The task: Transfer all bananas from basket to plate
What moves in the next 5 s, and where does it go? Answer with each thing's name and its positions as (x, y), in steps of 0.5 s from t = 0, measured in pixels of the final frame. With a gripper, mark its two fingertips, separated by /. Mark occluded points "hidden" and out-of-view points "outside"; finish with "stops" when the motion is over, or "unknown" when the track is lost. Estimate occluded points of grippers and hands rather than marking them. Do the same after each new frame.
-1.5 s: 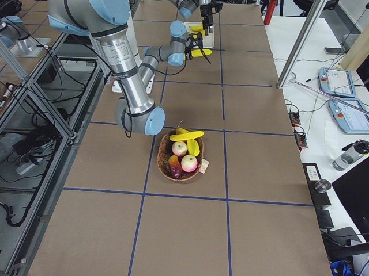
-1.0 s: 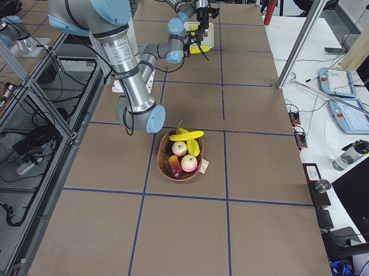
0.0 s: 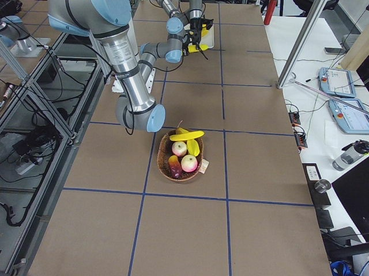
yellow banana: (197, 48) (200, 46) (202, 43) (203, 40) (201, 34) (201, 37) stops
robot's left gripper: (195, 52)/(198, 49) (196, 52)/(197, 51) (204, 47)/(205, 46) (206, 39)/(207, 40) (203, 34)/(205, 35) (204, 32)/(206, 35) (203, 28)/(207, 33) (203, 25)/(207, 28) stops
robot's right gripper: (187, 48)/(188, 53) (186, 43)/(188, 55) (186, 39)/(188, 53) (188, 40)/(189, 54) (189, 40)/(189, 54) (189, 40)/(189, 55) (190, 42)/(190, 56) (190, 60)/(189, 73) (186, 81)/(187, 95) (184, 103)/(186, 118) (185, 120)/(186, 135)

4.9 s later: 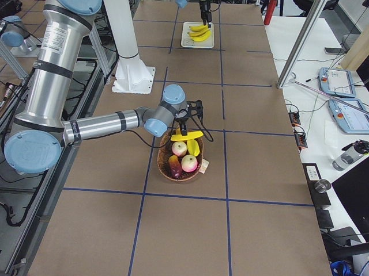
yellow banana: (187, 136) (187, 136) (187, 136) (187, 136) (187, 135) (188, 129) (190, 119) (194, 103) (200, 78) (198, 69) (196, 60)
robot's left gripper: (205, 26)/(209, 28) (205, 26)/(209, 28) (205, 26)/(209, 28) (205, 26)/(209, 28) (205, 26)/(209, 28) (205, 26)/(209, 28) (205, 26)/(209, 28) (205, 26)/(209, 29) (206, 30)/(210, 31) (204, 35)/(209, 34) (201, 42)/(206, 39)
robot's right gripper: (184, 117)/(186, 133) (186, 122)/(187, 138) (186, 125)/(186, 138) (184, 126)/(185, 140) (183, 128)/(184, 140) (183, 131)/(184, 137) (183, 124)/(183, 131) (190, 100)/(191, 107) (197, 73)/(197, 79) (191, 56)/(191, 62) (187, 52)/(187, 57)

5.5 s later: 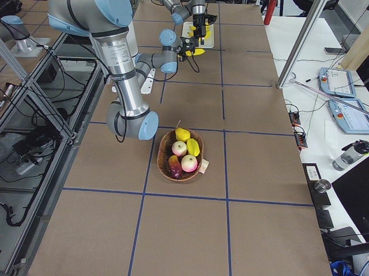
yellow banana: (194, 52) (194, 52) (194, 52) (193, 52) (193, 52) (196, 46) (199, 40) (201, 36) (200, 38) stops
robot's left gripper: (197, 48)/(201, 46) (193, 53)/(197, 51) (192, 54)/(196, 53) (193, 55)/(194, 54) (196, 54)/(197, 53) (204, 47)/(206, 48) (204, 38)/(205, 39) (203, 37)/(204, 39) (203, 37)/(204, 39) (202, 38)/(203, 40) (202, 34)/(204, 39)
robot's right gripper: (187, 50)/(187, 56) (187, 50)/(187, 56) (187, 50)/(187, 56) (186, 47)/(186, 57) (186, 44)/(186, 58) (187, 43)/(187, 57) (189, 45)/(189, 60) (198, 59)/(198, 73) (207, 70)/(208, 84) (212, 76)/(213, 90) (219, 90)/(222, 104)

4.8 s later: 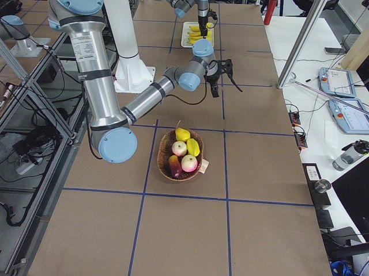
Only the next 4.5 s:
robot's left gripper: (202, 37)/(204, 40) (203, 29)/(206, 34) (210, 12)/(211, 17) outside/(212, 1) outside outside outside outside outside outside
robot's right gripper: (215, 82)/(217, 96) (222, 103)/(227, 116) (223, 130)/(229, 147) (207, 148)/(210, 168) (205, 159)/(207, 180) (202, 174)/(203, 195) (201, 180)/(202, 202) stops

